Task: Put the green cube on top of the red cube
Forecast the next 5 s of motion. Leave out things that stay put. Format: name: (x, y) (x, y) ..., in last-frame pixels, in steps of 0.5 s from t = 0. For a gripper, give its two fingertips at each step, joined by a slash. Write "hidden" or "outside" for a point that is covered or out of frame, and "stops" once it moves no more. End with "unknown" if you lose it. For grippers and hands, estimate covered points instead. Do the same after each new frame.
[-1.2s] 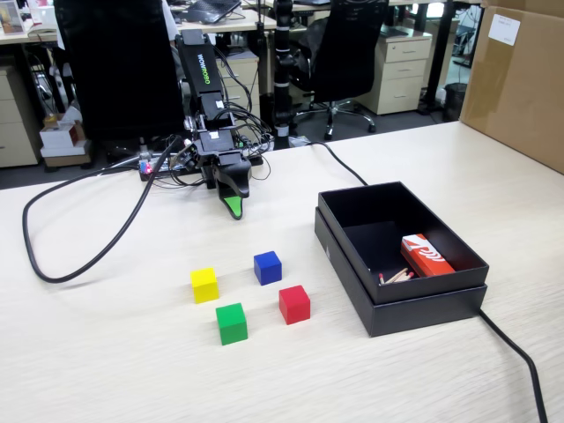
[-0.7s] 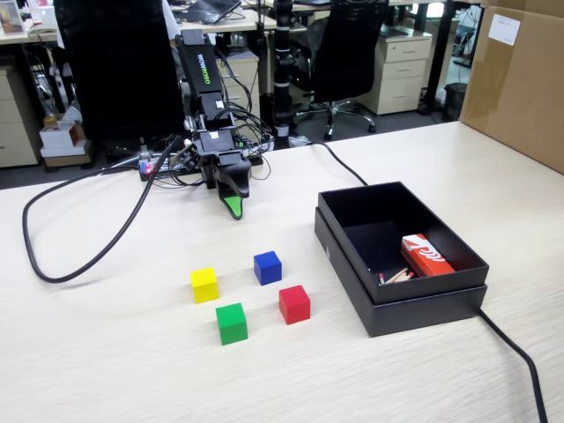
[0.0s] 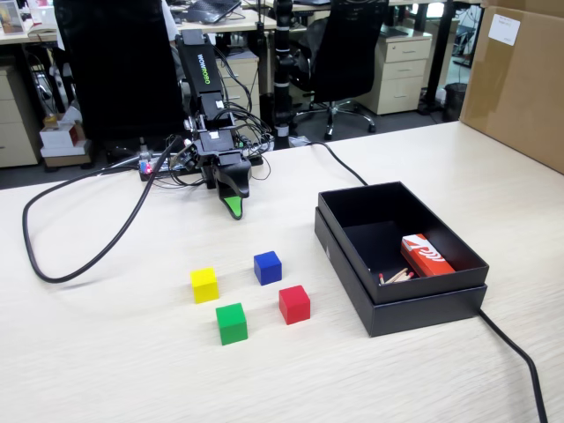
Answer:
black robot gripper: (238, 219)/(245, 197) (238, 219)/(245, 197) (238, 219)/(245, 197) (238, 219)/(245, 197) (238, 217)/(246, 196) (239, 206)/(248, 194) (229, 244)/(236, 243) (217, 293)/(219, 304) (224, 319)/(231, 331) (225, 323)/(235, 338) (228, 315)/(236, 327)

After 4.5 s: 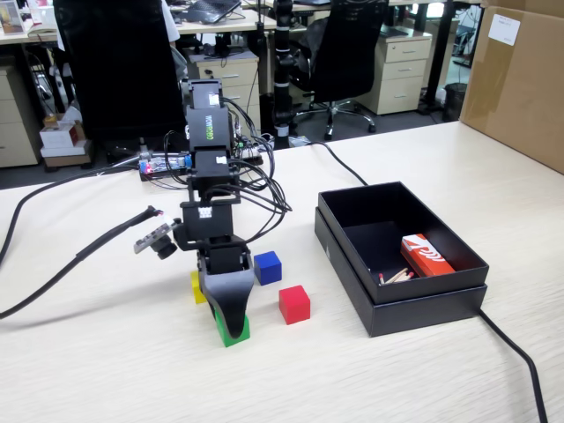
green cube: (233, 325) (236, 318) (241, 297) (285, 256) (294, 263) (293, 280) (297, 290) stops
black robot gripper: (225, 323)/(235, 338) (228, 315)/(236, 327) (234, 294)/(238, 301) (277, 257)/(281, 261) (287, 262)/(291, 267) (285, 275)/(291, 283) (286, 274)/(298, 279) (267, 210)/(279, 204) (233, 201)/(244, 199) (229, 211)/(238, 203) (232, 217)/(240, 199)

